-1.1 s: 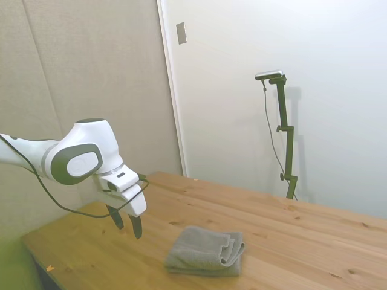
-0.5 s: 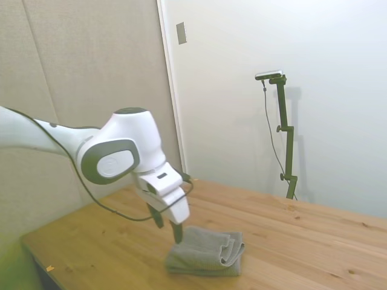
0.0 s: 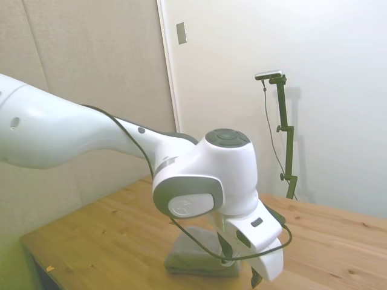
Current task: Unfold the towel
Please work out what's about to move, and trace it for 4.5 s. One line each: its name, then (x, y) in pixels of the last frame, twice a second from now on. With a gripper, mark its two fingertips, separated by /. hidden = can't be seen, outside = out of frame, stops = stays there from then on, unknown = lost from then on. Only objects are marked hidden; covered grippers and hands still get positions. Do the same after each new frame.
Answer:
gray towel: (206, 251) (206, 251) (206, 251) (206, 251) (205, 252) (202, 250) (197, 247) (192, 243) (188, 241) (184, 241)
gripper: (255, 284)/(231, 258) (254, 270)/(229, 246) (228, 267)/(205, 245) (224, 270)/(201, 249) (218, 266)/(201, 250) (211, 261)/(205, 255) (207, 250)/(207, 249) (176, 212)/(176, 212) (151, 213)/(151, 213) (142, 215)/(142, 215)

